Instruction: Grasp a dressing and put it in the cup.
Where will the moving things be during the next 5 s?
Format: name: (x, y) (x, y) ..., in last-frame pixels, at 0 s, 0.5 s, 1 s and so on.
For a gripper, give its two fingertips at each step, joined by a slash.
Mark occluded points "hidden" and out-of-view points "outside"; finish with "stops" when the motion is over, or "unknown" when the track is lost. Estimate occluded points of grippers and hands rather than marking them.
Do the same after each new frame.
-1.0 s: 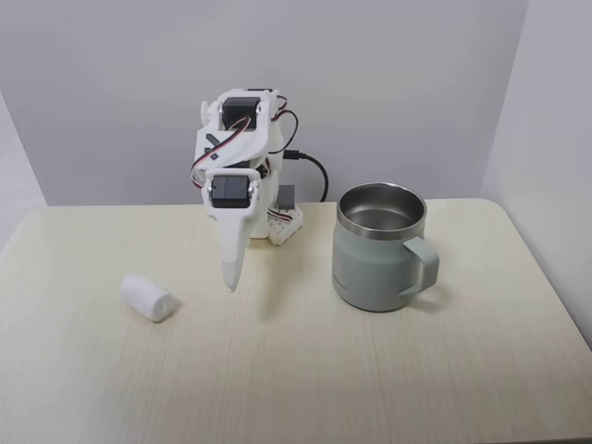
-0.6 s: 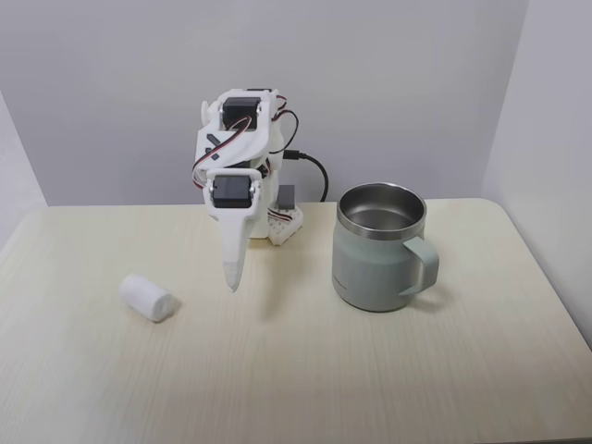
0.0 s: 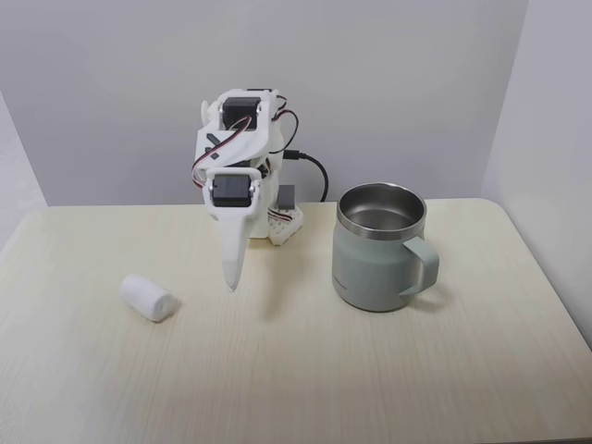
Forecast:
white gauze roll: (147, 298) (147, 298) (147, 298) (147, 298) (147, 298) (148, 297) (149, 293) (139, 273) (140, 214) (237, 191) (357, 178)
white robot gripper: (232, 290)/(234, 280) (217, 190)/(221, 186) (155, 148)/(179, 165) (126, 201)/(168, 199) (102, 267)/(146, 250) (117, 310)/(152, 281) (143, 318)/(164, 287) (136, 289)/(146, 265) (139, 227)/(147, 205) (245, 202)/(240, 187) (377, 179)/(349, 174)

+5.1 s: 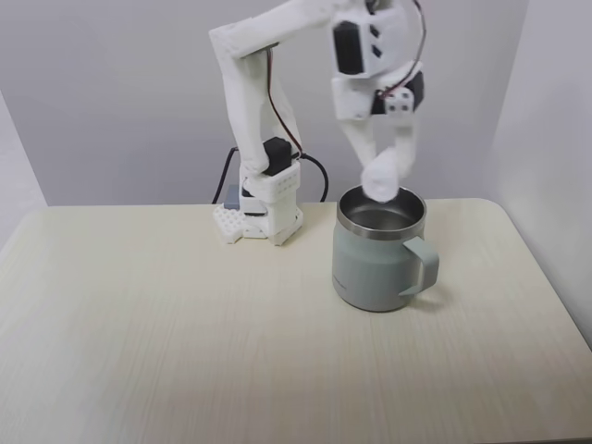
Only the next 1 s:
white gauze roll: (382, 176) (374, 190) (376, 217)
white robot gripper: (404, 174)/(372, 171) (392, 189)/(362, 188) (398, 195)/(359, 193)

